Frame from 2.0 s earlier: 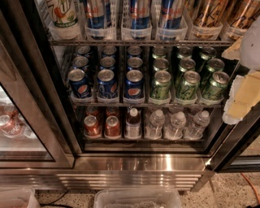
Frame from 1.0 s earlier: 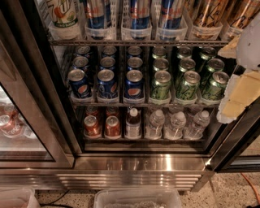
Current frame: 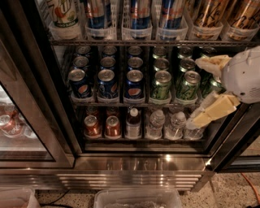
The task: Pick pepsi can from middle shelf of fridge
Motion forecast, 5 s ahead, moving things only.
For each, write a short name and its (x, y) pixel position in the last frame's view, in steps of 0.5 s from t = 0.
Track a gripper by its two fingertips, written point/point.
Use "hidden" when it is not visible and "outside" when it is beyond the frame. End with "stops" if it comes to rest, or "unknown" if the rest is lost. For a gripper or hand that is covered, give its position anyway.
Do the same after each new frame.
robot gripper: (188, 126)/(196, 61) (184, 123)/(193, 58) (180, 120)/(195, 56) (168, 118)/(195, 59) (154, 113)/(189, 61) (144, 112)/(180, 62) (134, 119)/(173, 72) (123, 128)/(166, 86) (118, 132)/(163, 90) (119, 130)/(167, 90) (135, 122)/(191, 88)

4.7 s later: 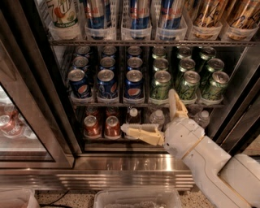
robot gripper: (121, 128)/(171, 90) (142, 119)/(201, 86) (150, 116)/(212, 85) (148, 117)/(209, 87) (140, 122)/(196, 92) (131, 127)/(185, 96) (123, 128)/(176, 99) (117, 128)/(170, 102) (114, 124)/(169, 102) (117, 121)/(171, 100) (120, 117)/(173, 98)

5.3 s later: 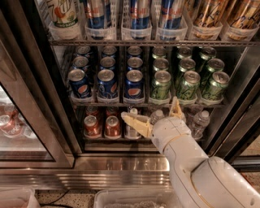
robot gripper: (122, 115)/(175, 97) (116, 110)/(168, 93) (117, 110)/(168, 93) (123, 110)/(166, 94) (133, 103)/(155, 95) (130, 104)/(157, 95) (130, 104)/(158, 95) (125, 102)/(155, 92) (122, 99)/(152, 88) (120, 95)/(148, 85) (117, 92)/(145, 82)

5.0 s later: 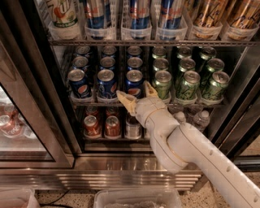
blue pepsi can: (134, 85) (134, 85) (134, 84) (134, 83) (134, 83) (134, 83) (134, 84) (134, 80) (134, 78) (134, 77) (135, 80)
robot gripper: (117, 92)/(145, 82) (117, 88)/(145, 79) (117, 85)/(145, 77) (117, 84)/(145, 76) (119, 83)/(145, 76) (120, 83)/(145, 76) (120, 83)/(145, 77) (120, 80)/(145, 74) (121, 78)/(145, 70) (121, 78)/(145, 69) (122, 81)/(146, 71)

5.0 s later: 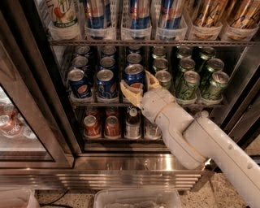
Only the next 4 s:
blue pepsi can: (135, 80) (134, 83) (129, 87) (134, 92) (136, 95) (132, 101) (128, 111) (123, 126) (121, 145)
robot gripper: (122, 81)/(146, 71) (122, 87)/(145, 74) (117, 92)/(139, 77) (122, 98)/(144, 82) (124, 101)/(145, 84) (119, 110)/(139, 89) (115, 124)/(134, 98) (111, 140)/(127, 111) (107, 162)/(121, 128)

